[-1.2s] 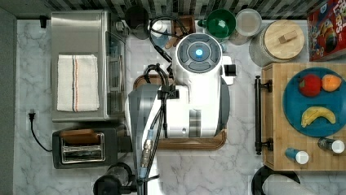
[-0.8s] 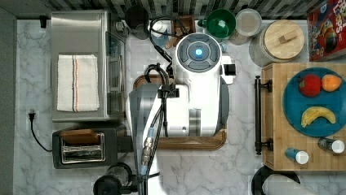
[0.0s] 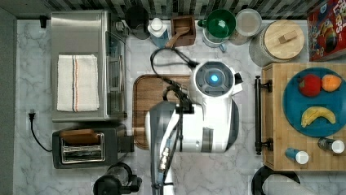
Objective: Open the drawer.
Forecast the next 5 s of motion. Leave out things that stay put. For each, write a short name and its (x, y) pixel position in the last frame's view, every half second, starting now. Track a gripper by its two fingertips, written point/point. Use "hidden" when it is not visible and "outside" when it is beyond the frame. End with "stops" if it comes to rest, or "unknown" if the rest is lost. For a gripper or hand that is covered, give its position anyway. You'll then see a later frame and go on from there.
wooden drawer with black handle: (294, 116) (294, 116) (294, 116) (294, 116) (294, 116) (294, 116) (294, 116) (294, 116) (294, 116) (294, 116) (286, 116)
gripper: (214, 105)/(189, 95) (237, 112)/(212, 105) (264, 109)/(238, 105) (271, 107)/(245, 105) (276, 102)/(250, 103) (273, 106)/(248, 107) (266, 110)/(242, 110) (267, 120)/(244, 118) (265, 120)/(242, 119) (263, 117)/(241, 114) (262, 115)/(241, 108)

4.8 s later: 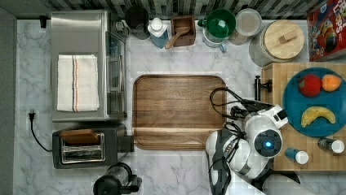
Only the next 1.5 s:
wooden drawer with black handle: (294, 116) (276, 116) (258, 116) (243, 116)
gripper: (263, 115)/(242, 109) (257, 113)/(235, 107) (230, 109)/(209, 106) (204, 110)/(183, 107)

